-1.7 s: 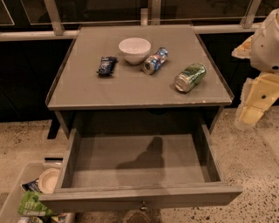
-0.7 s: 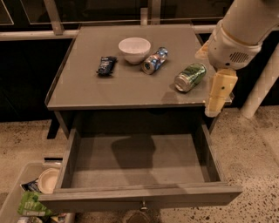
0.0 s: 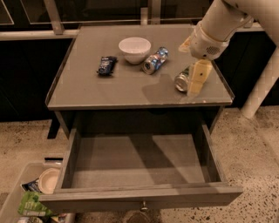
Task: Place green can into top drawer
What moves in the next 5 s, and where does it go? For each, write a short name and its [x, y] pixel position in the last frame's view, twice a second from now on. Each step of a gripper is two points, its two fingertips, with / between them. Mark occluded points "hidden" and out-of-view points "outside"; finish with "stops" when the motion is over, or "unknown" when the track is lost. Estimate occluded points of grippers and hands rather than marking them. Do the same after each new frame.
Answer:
robot gripper: [192, 95]/[180, 49] [190, 92]/[179, 46] [194, 89]/[184, 44] [202, 86]/[191, 42] [208, 81]/[196, 37] [207, 84]/[198, 42] [207, 94]/[202, 57] [206, 99]/[202, 64] [204, 95]/[201, 59] [201, 96]/[197, 62] [197, 97]/[193, 63]

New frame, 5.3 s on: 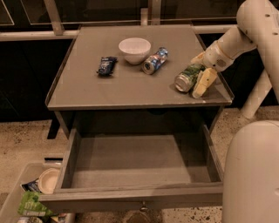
green can: [191, 78] [189, 77] [185, 76] [181, 75] [180, 74] [181, 75] [184, 76] [199, 76] [211, 89] [203, 129] [191, 155]
robot gripper: [196, 96]/[191, 62] [192, 93]/[188, 58] [189, 89]/[185, 61] [186, 86]/[184, 66] [187, 85]/[185, 67] [188, 86]/[185, 67] [191, 88]/[188, 68] [206, 90]/[203, 66] [215, 105]/[213, 78] [208, 144]/[204, 119] [196, 169]/[192, 146]

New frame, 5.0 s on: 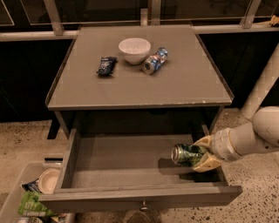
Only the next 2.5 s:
green can: [191, 155] [187, 155] [180, 156] [176, 157] stops
robot gripper: [196, 169]/[192, 146] [192, 169]/[190, 146] [186, 168]/[183, 145] [183, 168]/[179, 145] stops

